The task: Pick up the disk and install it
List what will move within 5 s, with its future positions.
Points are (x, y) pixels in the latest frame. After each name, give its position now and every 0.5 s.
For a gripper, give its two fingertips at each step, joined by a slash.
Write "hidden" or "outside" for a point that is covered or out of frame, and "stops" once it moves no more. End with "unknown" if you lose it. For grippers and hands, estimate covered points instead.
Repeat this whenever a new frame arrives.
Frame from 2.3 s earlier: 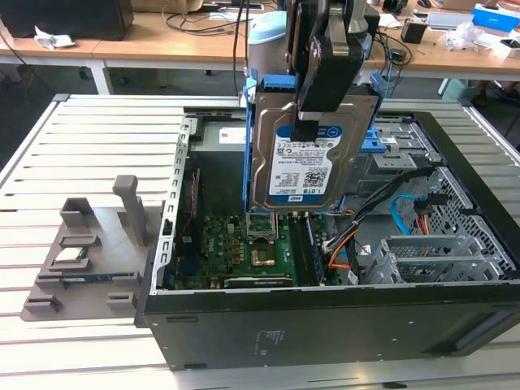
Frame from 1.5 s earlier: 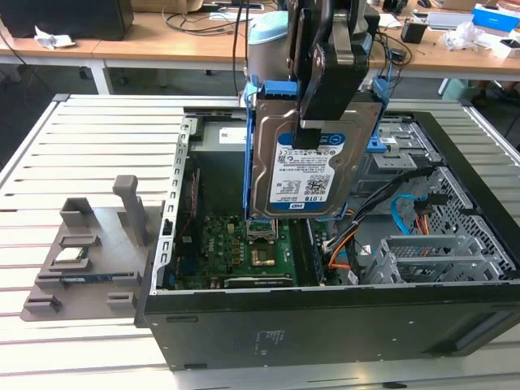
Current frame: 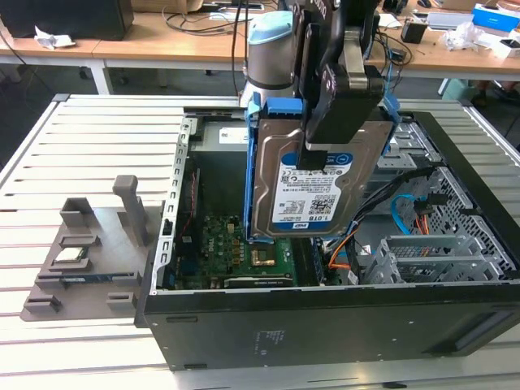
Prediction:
hard drive in blue caddy: (314, 173) (318, 182) (321, 192) (327, 199) (333, 206) (338, 213) (344, 220) (358, 222) (373, 221) (389, 221) (404, 221)
black Robotiq gripper: (311, 168)/(310, 156) (314, 178)/(312, 166) (316, 188)/(314, 175) (322, 197)/(320, 184) (329, 206)/(326, 192) (335, 214)/(332, 200) (342, 223)/(338, 208) (358, 224)/(354, 209) (376, 224)/(372, 209) (395, 223)/(389, 209) (413, 223)/(407, 209)

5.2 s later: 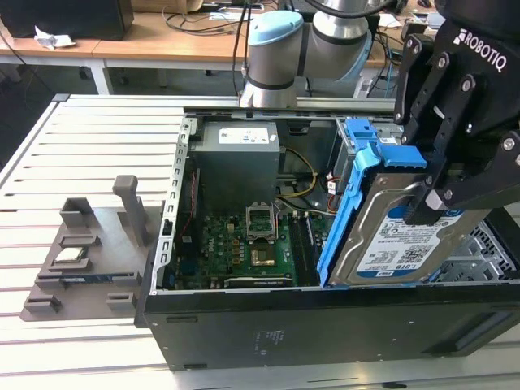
hard drive in blue caddy: (410, 221) (420, 221) (432, 221) (443, 221) (453, 223) (463, 225) (473, 227) (476, 218) (479, 209) (483, 200) (481, 198)
black Robotiq gripper: (421, 223)/(414, 209) (432, 223)/(425, 209) (445, 223)/(438, 209) (457, 223)/(449, 209) (468, 225)/(460, 212) (479, 227)/(471, 213) (492, 228)/(483, 214) (496, 218)/(487, 205) (500, 208)/(492, 195) (505, 197)/(496, 185) (503, 195)/(494, 183)

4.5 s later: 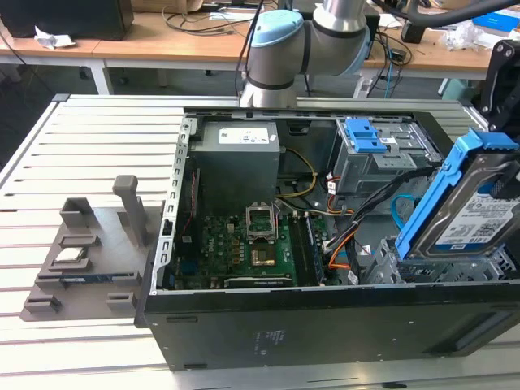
hard drive in blue caddy: (483, 200) (481, 198) (479, 196) (478, 194) (476, 193) (474, 194) (472, 196) (469, 200) (464, 204) (460, 208) (458, 211)
black Robotiq gripper: (505, 197)/(496, 185) (503, 195)/(494, 183) (502, 193)/(493, 182) (501, 191)/(492, 180) (500, 189)/(491, 178) (497, 191)/(489, 180) (495, 193)/(486, 182) (490, 197)/(482, 185) (485, 202)/(477, 191) (480, 207)/(473, 196) (477, 211)/(470, 199)

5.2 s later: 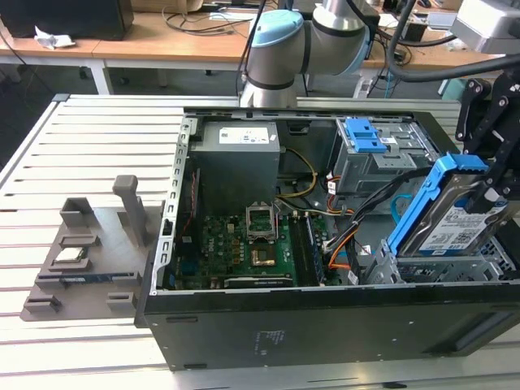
hard drive in blue caddy: (457, 213) (453, 219) (448, 225) (444, 230) (443, 233) (430, 252) (422, 263) stops
black Robotiq gripper: (476, 212)/(469, 201) (470, 219)/(464, 208) (464, 225)/(458, 215) (459, 232)/(453, 222) (456, 235)/(450, 226) (456, 238)/(443, 217) (457, 238)/(440, 213) (452, 231)/(445, 220) (451, 227)/(448, 222) (453, 224)/(450, 220) (455, 217)/(452, 213)

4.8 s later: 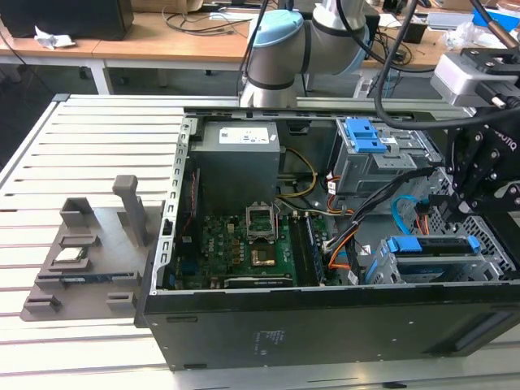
black Robotiq gripper: (455, 221)/(452, 217) (456, 211)/(452, 207) (451, 203)/(448, 199) (446, 197)/(443, 193) (444, 196)/(442, 192) (444, 196)/(441, 192) (448, 201)/(436, 186) (449, 205)/(434, 185) (446, 208)/(433, 192) (445, 208)/(434, 196) (444, 208)/(436, 198)

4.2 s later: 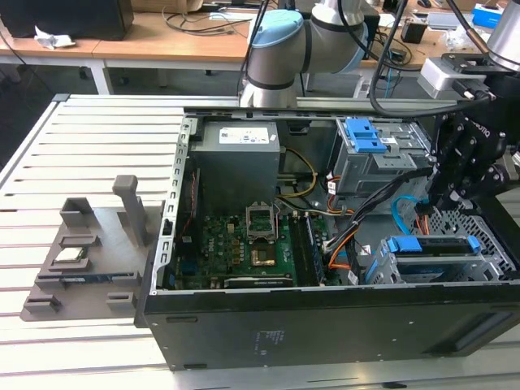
black SATA power connector: (437, 199) (438, 201) (439, 202) (439, 204) (444, 214) (449, 226) (451, 234) (451, 237) stops
black Robotiq gripper: (445, 209)/(433, 194) (444, 208)/(435, 197) (443, 208)/(437, 199) (442, 207)/(438, 202) (446, 217)/(443, 212) (452, 229)/(449, 224) (454, 235)/(450, 230) (453, 237)/(449, 232) stops

